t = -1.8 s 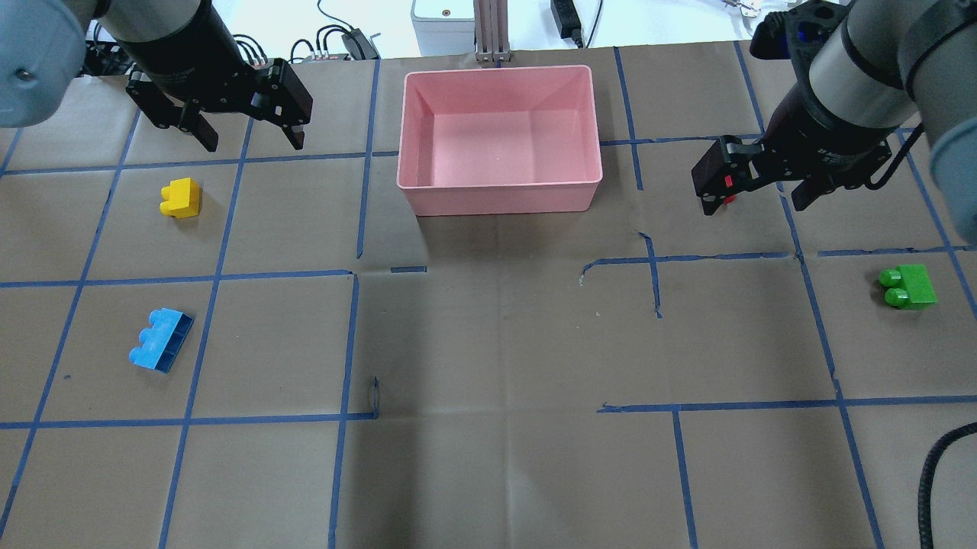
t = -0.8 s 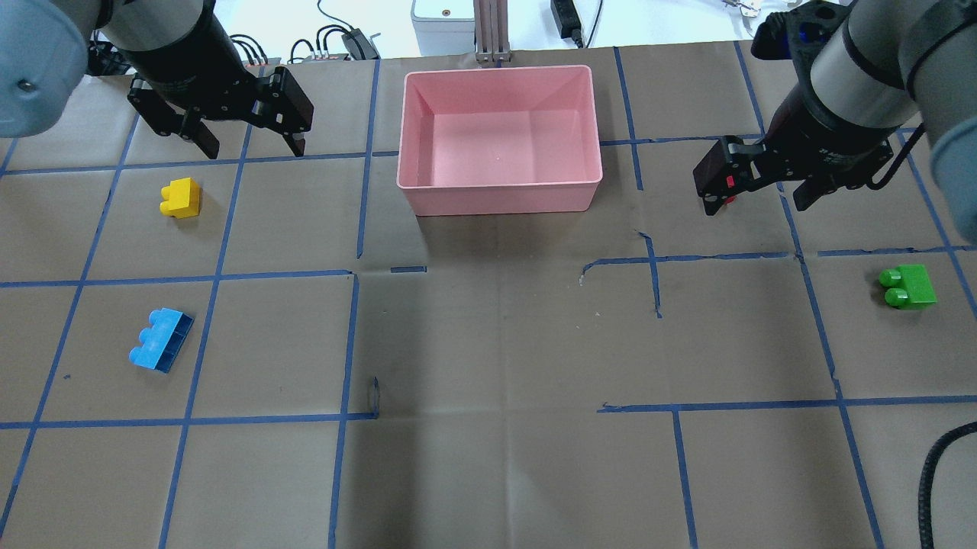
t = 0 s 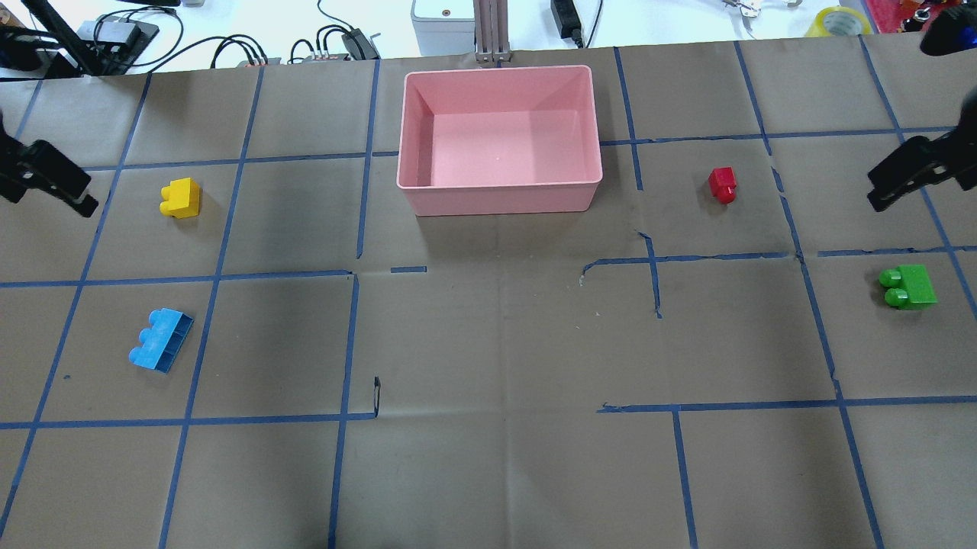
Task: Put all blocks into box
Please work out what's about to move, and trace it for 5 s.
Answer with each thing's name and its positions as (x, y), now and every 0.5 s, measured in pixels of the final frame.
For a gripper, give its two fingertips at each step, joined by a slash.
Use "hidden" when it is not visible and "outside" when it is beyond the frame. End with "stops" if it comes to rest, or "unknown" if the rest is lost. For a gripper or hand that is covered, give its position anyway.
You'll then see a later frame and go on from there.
blue block: (160, 340) (160, 340) (160, 340) (160, 340) (160, 340) (160, 340) (160, 340) (160, 340) (160, 340) (159, 340) (118, 285)
green block: (907, 287) (907, 287) (907, 287) (907, 287) (907, 287) (907, 287) (907, 287) (907, 287) (907, 287) (918, 285) (966, 239)
robot's left gripper: (30, 198)/(96, 210) outside/(43, 264) (48, 271)/(101, 282) (101, 282)/(148, 292) (131, 291)/(176, 302) (144, 301)/(188, 313) (153, 310)/(195, 324) (152, 320)/(194, 335) (159, 328)/(189, 338) (153, 323)/(182, 332) (109, 262)/(143, 268)
robot's right gripper: (872, 202)/(953, 182) outside (956, 239)/outside (917, 249)/(975, 243) (892, 255)/(948, 255) (882, 265)/(938, 265) (883, 275)/(938, 274) (885, 283)/(938, 283) (885, 289)/(935, 288) (898, 286)/(935, 286) (957, 233)/outside

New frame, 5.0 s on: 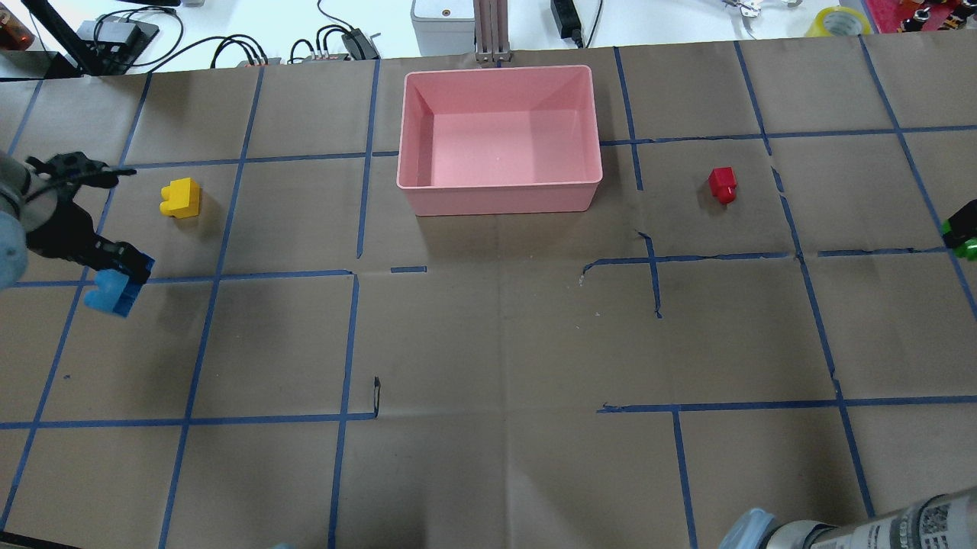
blue block: (118, 285) (102, 169) (233, 136) (364, 103) (419, 105) (437, 131) (455, 168) stops
green block: (966, 239) (953, 130) (773, 109) (594, 89) (521, 116) (508, 149) stops
robot's left gripper: (109, 262)/(143, 268) (97, 162)/(137, 163) (229, 75)/(270, 72) (371, 75)/(410, 70) (406, 111)/(442, 107) (411, 115)/(452, 108) (371, 79)/(427, 65) (250, 53)/(306, 46) (141, 90)/(193, 89) (117, 125)/(168, 123) (128, 175)/(176, 171)
robot's right gripper: (957, 233)/outside (930, 138)/(973, 130) (716, 96)/(750, 93) (543, 82)/(571, 83) (504, 93)/(540, 95) (555, 83)/(599, 87) (662, 101)/(709, 101) (703, 131)/(755, 127) (704, 172)/(754, 169) (702, 189)/(743, 187) (713, 189)/(737, 187)

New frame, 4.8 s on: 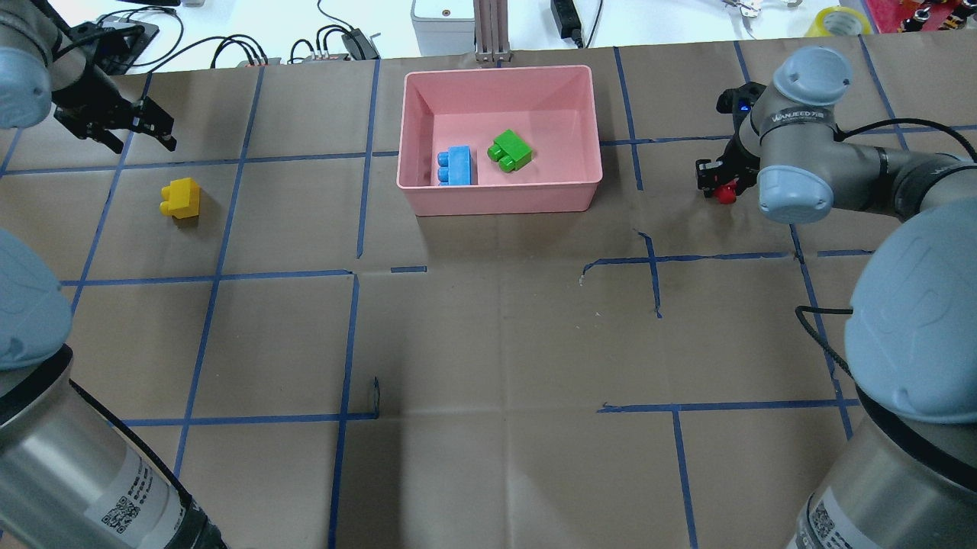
red block: (722, 185) (730, 166) (694, 126) (592, 119) (551, 124) (543, 148) (553, 181) stops
yellow block: (180, 198) (180, 198) (180, 198) (180, 198) (180, 198) (171, 187) (157, 169) (173, 102) (284, 66) (362, 78) (437, 114)
robot's left gripper: (125, 163)/(173, 160) (137, 186)/(183, 181) (141, 194)/(188, 188) (150, 203)/(196, 196) (158, 205)/(198, 198) (160, 201)/(190, 196) (140, 166)/(172, 163) (145, 95)/(181, 93) (265, 67)/(304, 67) (381, 82)/(418, 81) (423, 117)/(457, 118)
robot's right gripper: (709, 192)/(737, 190) (727, 162)/(748, 160) (686, 127)/(707, 128) (557, 117)/(576, 122) (518, 115)/(546, 118) (512, 102)/(561, 107) (532, 103)/(584, 106) (624, 128)/(685, 124) (689, 141)/(771, 136) (664, 201)/(755, 202) (654, 234)/(745, 232)

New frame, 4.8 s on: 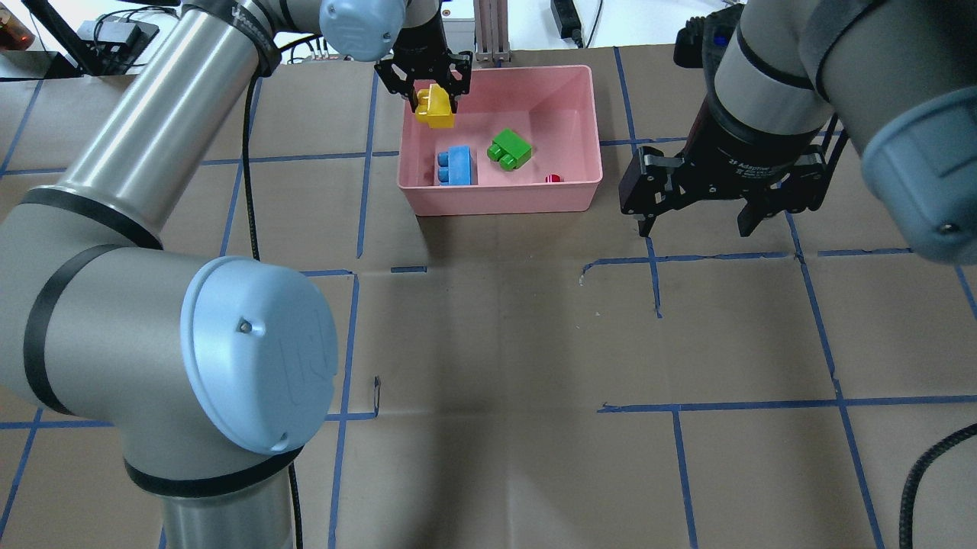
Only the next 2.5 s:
yellow block: (433, 105) (444, 131) (450, 148) stops
robot's left gripper: (416, 106)/(450, 106) (419, 119)/(466, 119) (384, 88)/(443, 90) (284, 120)/(354, 126) (247, 153)/(321, 160) (231, 157)/(306, 165)
robot's right gripper: (647, 228)/(738, 228) (678, 236)/(768, 231) (691, 232)/(781, 229) stops

